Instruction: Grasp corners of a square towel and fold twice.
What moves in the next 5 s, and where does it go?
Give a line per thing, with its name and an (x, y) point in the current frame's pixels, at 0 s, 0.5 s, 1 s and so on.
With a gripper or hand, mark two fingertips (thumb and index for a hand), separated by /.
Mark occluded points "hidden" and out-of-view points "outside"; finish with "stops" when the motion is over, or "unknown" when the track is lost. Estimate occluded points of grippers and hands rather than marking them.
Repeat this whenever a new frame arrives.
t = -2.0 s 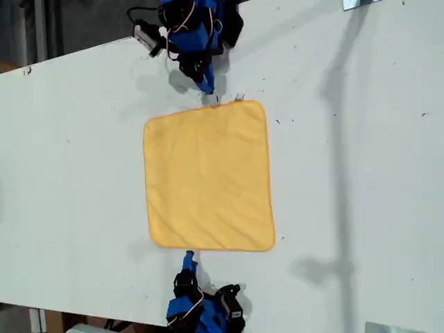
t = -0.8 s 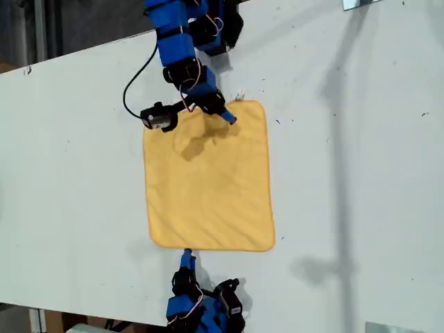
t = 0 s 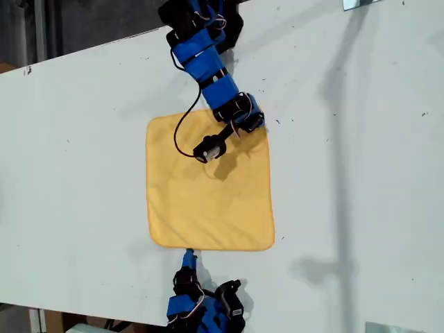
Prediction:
yellow towel: (210, 178) (210, 178) (210, 177) (210, 176) (210, 175) (209, 176) (206, 178) (195, 178) (183, 179) (165, 181) (149, 185)
right gripper: (262, 125)/(255, 111) (258, 118)/(255, 113) (257, 118)/(255, 113) (257, 118)/(255, 113) (257, 118)/(254, 113) (254, 117)/(252, 112) (248, 117)/(246, 112) (217, 122)/(217, 118) (185, 128)/(185, 124) (138, 132)/(140, 130) (112, 138)/(114, 136)
left gripper: (189, 249)/(195, 256) (217, 240)/(221, 251) (262, 244)/(265, 258) (270, 234)/(273, 248) (269, 230)/(271, 242) (263, 235)/(265, 242) (254, 239)/(256, 243) (221, 237)/(223, 242) (187, 238)/(189, 242) (144, 249)/(146, 253) (116, 254)/(118, 257)

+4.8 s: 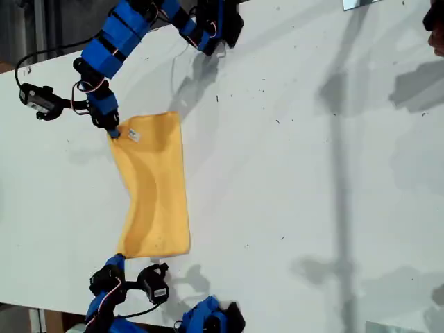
yellow towel: (153, 184) (143, 186) (140, 186) (146, 185) (151, 185) (156, 185) stops
right gripper: (115, 137)/(118, 135) (107, 140)/(110, 137) (107, 137)/(110, 135) (121, 138)/(123, 135) (137, 136)/(138, 133) (154, 133)/(154, 131) (166, 132)/(165, 129) (169, 130)/(169, 126) (172, 139)/(168, 123) (169, 143)/(164, 120) (160, 141)/(157, 116)
left gripper: (121, 255)/(123, 257) (109, 254)/(111, 257) (105, 252)/(108, 255) (119, 250)/(122, 253) (135, 250)/(138, 252) (151, 249)/(154, 252) (160, 248)/(163, 251) (165, 248)/(167, 252) (168, 246)/(172, 255) (171, 248)/(176, 259) (174, 255)/(179, 264)
hand on the right: (436, 21)/(430, 42) (396, 14)/(395, 46) (386, 14)/(386, 46) (419, 16)/(416, 46) outside outside outside outside outside outside outside
hand on the left: outside (438, 317)/(433, 295) (423, 311)/(421, 291) outside outside outside outside outside outside outside outside

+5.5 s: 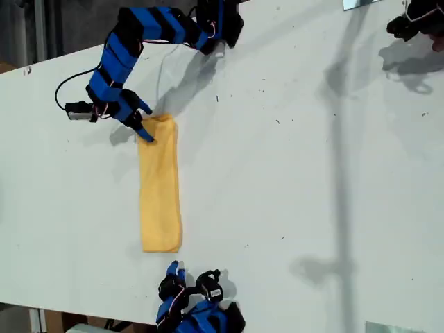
yellow towel: (159, 184) (156, 168) (154, 157) (151, 159) (148, 171) (147, 176) (140, 165) (137, 131) (140, 133) (143, 137) (144, 140)
right gripper: (152, 140)/(151, 112) (148, 120)/(147, 107) (143, 110)/(142, 102) (132, 120)/(131, 112) (124, 151)/(124, 144) (122, 165)/(122, 159) (106, 133)/(108, 126) (107, 92)/(108, 84) (117, 116)/(118, 108) (128, 145)/(128, 138) (130, 156)/(130, 149)
hand on the right: (430, 24)/(434, 46) (434, 12)/(435, 30) outside (439, 35)/(438, 61) (438, 54)/(439, 86) outside outside outside outside (442, 42)/(440, 65) (426, 54)/(426, 82)

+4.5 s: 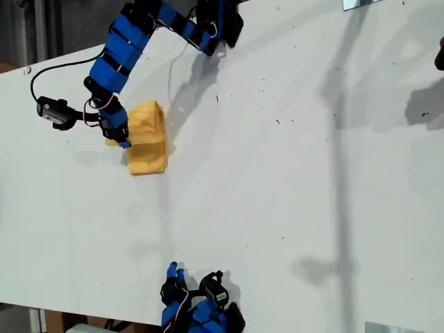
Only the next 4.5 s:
yellow towel: (144, 137) (144, 140) (145, 143) (146, 147) stops
right gripper: (128, 146)/(128, 139) (130, 156)/(130, 149) (133, 168)/(131, 157) (136, 175)/(133, 150) (140, 140)/(142, 116) (178, 100)/(179, 93) (198, 95)/(201, 92) stops
left gripper: (173, 262)/(181, 270) (174, 263)/(181, 270) (174, 263)/(182, 270) (175, 263)/(182, 270) (178, 262)/(184, 270) (189, 254)/(194, 263) (185, 256)/(190, 264) stops
hand on the right: (442, 42)/(440, 65) (425, 54)/(425, 84) (414, 58)/(416, 94) (421, 42)/(421, 83) outside outside outside outside outside outside

